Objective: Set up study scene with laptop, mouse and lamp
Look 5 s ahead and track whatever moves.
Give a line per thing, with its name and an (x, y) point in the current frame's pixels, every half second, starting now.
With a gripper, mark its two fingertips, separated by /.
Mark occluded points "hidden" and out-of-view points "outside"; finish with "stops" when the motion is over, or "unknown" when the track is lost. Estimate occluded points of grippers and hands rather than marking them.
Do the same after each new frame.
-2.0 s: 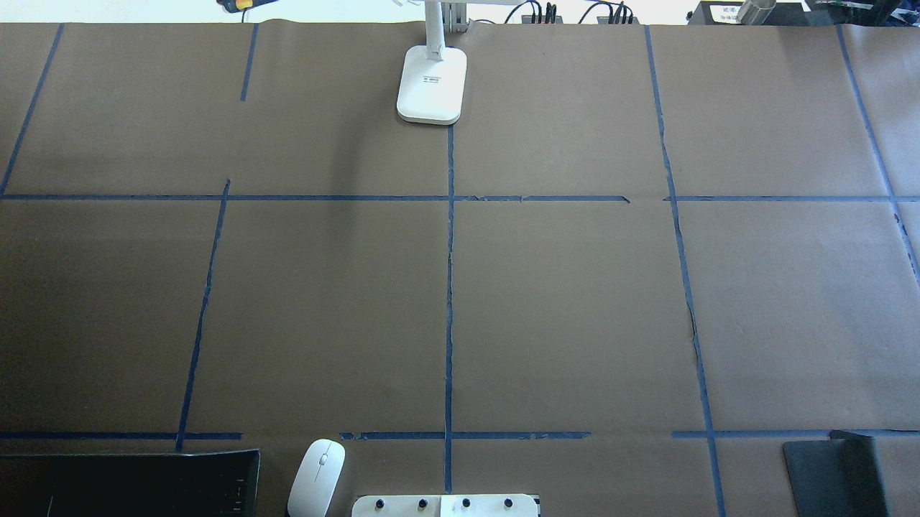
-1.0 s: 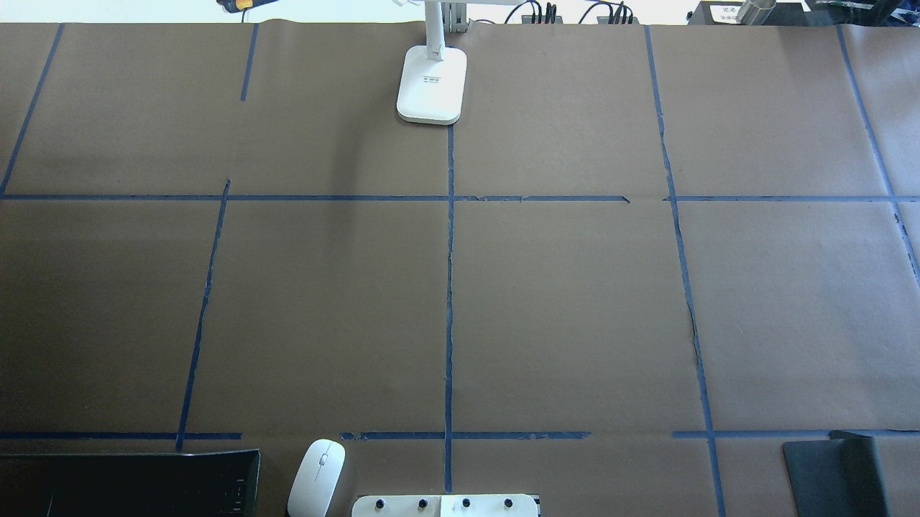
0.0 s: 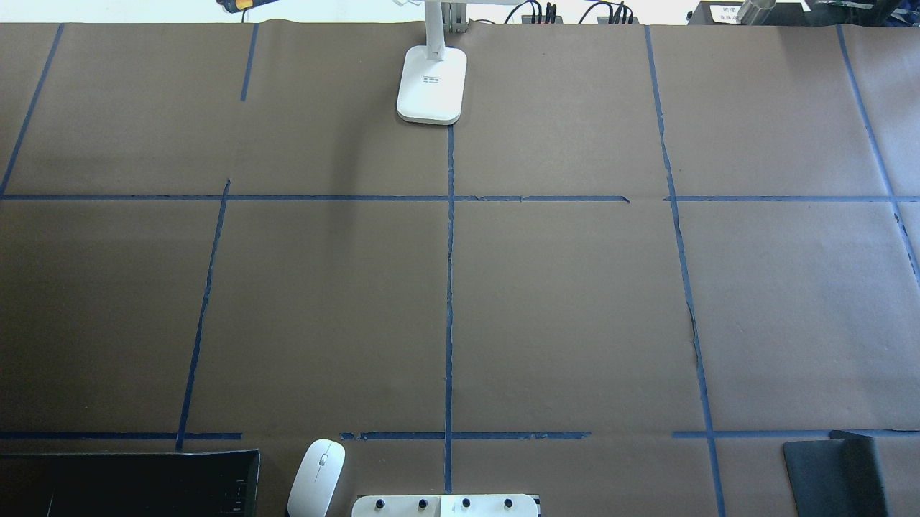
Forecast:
open gray laptop: (132, 491) (132, 491) (132, 491) (132, 491) (132, 491) (132, 491) (132, 491) (151, 478) (141, 451) (182, 391) (262, 313)
robot's left gripper: outside outside (52, 276)/(55, 340) (44, 350)/(25, 429) (55, 398)/(30, 477) (83, 423)/(61, 499) (98, 445)/(91, 471) (96, 436)/(95, 441) (78, 376)/(77, 381) (128, 307)/(127, 311) (230, 232)/(229, 236)

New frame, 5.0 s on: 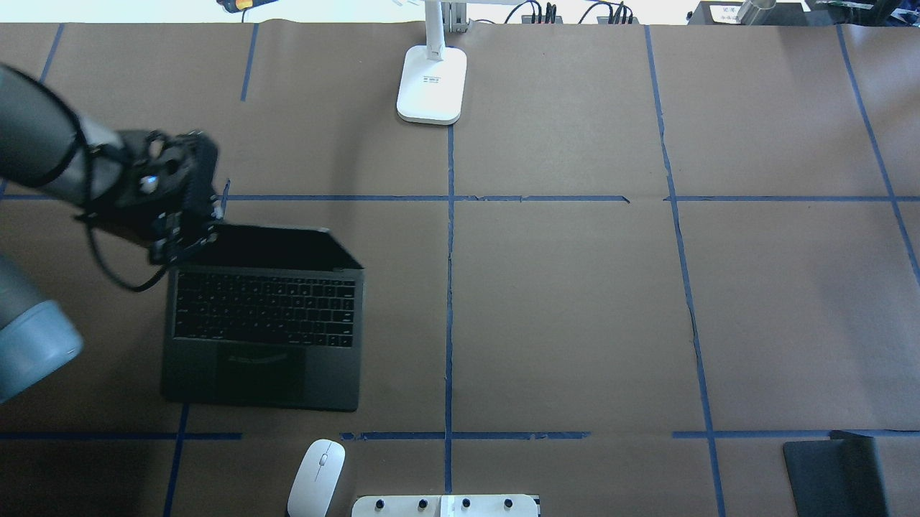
open gray laptop: (262, 313) (321, 236) (363, 190) (386, 167) stops
robot's left gripper: (230, 232)/(229, 236) (317, 162)/(317, 166) (373, 116)/(372, 120) (391, 95)/(392, 99) (372, 75)/(374, 115) (315, 90)/(319, 148) (200, 159)/(214, 221) (95, 229)/(140, 271) (29, 273)/(86, 303) (6, 281)/(60, 308) outside/(51, 309)
robot's right gripper: outside outside outside outside outside outside outside outside (918, 314)/outside (849, 380)/(902, 380) (844, 434)/(896, 434)

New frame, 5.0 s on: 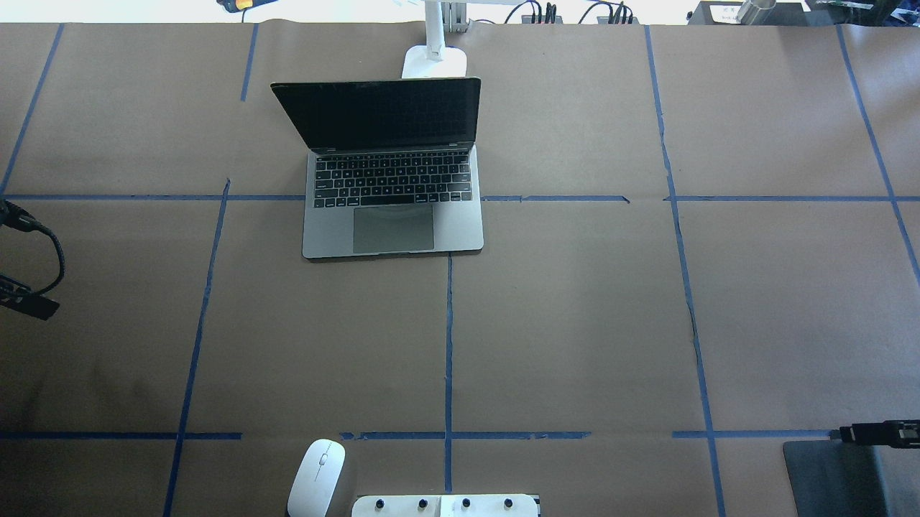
dark mouse pad: (835, 480) (835, 480) (834, 483) (821, 478) (778, 439) (698, 361) (602, 276) (560, 219) (552, 202) stops
robot's left gripper: outside/(51, 309) outside/(50, 309) outside/(49, 310) outside/(49, 310) outside/(49, 309) outside/(50, 309) outside/(52, 308) (0, 283)/(52, 308) (1, 282)/(53, 307) (5, 282)/(58, 305) (55, 269)/(110, 286)
robot's right gripper: (844, 434)/(896, 434) (844, 458)/(889, 456) (856, 463)/(876, 462) (858, 454)/(858, 454) (808, 397)/(809, 397) (733, 326)/(733, 326) (621, 236)/(622, 236) (591, 181)/(591, 181) (578, 167)/(579, 167) (561, 159)/(578, 164) (564, 150)/(608, 161)

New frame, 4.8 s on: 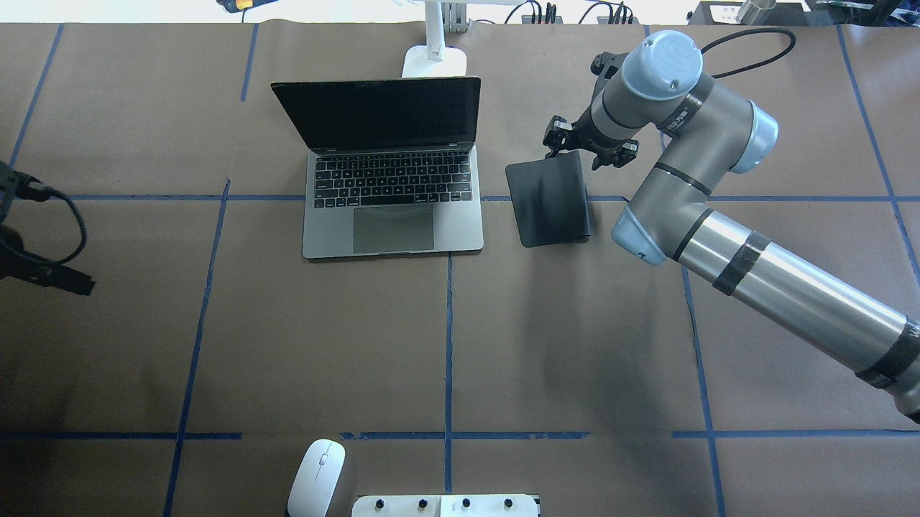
white computer mouse: (316, 478) (316, 478) (316, 478) (316, 478) (316, 478) (316, 478) (317, 476) (321, 460) (332, 418) (372, 357) (430, 304)
robot's left gripper: (29, 274)/(84, 292) (121, 282)/(174, 296) (200, 344)/(253, 359) (243, 419)/(297, 438) (266, 474)/(320, 496) (289, 482)/(342, 504) (300, 478)/(337, 493) (303, 465)/(339, 478) (310, 422)/(347, 434) (352, 358)/(391, 366) (418, 298)/(456, 302)
robot's right gripper: (558, 154)/(592, 164) (605, 148)/(656, 152) (746, 157)/(802, 149) outside outside outside outside outside outside outside outside

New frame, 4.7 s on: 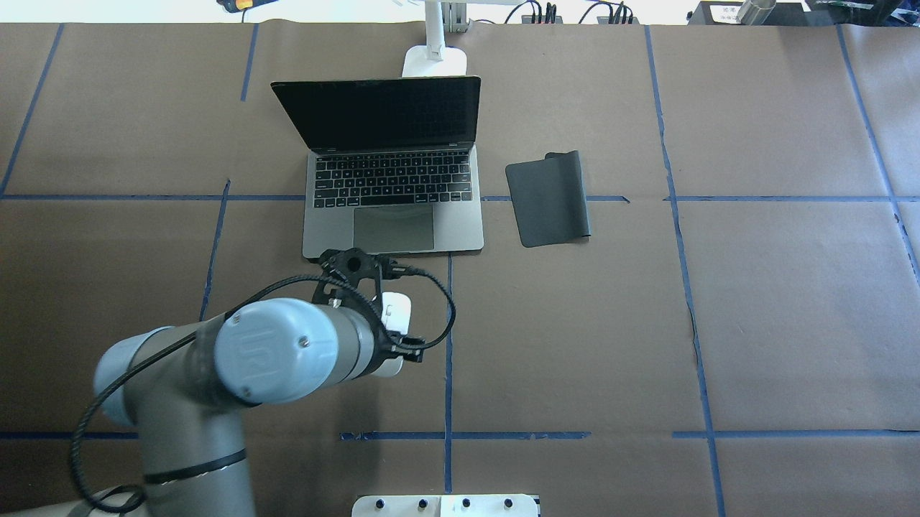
white computer mouse: (390, 335) (450, 289) (511, 244) (555, 214) (563, 214) (571, 214) stops
robot's left gripper: (369, 338)/(409, 344) (446, 278)/(484, 281) (508, 232)/(544, 232) (539, 217)/(573, 216) (554, 219)/(588, 216) (555, 218)/(602, 215) (565, 213)/(619, 211) (543, 215)/(599, 214) (447, 234)/(507, 241) (290, 238)/(349, 259) (96, 197)/(148, 226)

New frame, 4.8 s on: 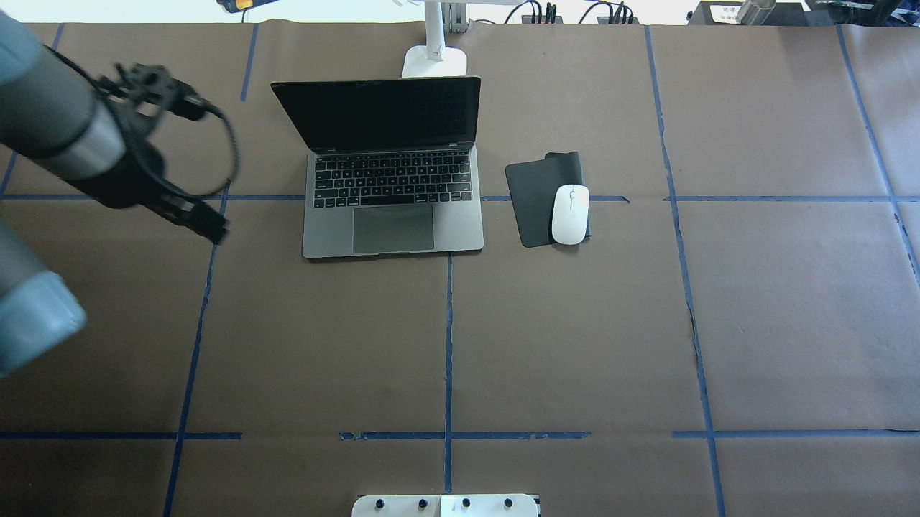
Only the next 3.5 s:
robot's left gripper: (166, 210)/(220, 238) outside/(17, 226) outside outside outside outside outside outside

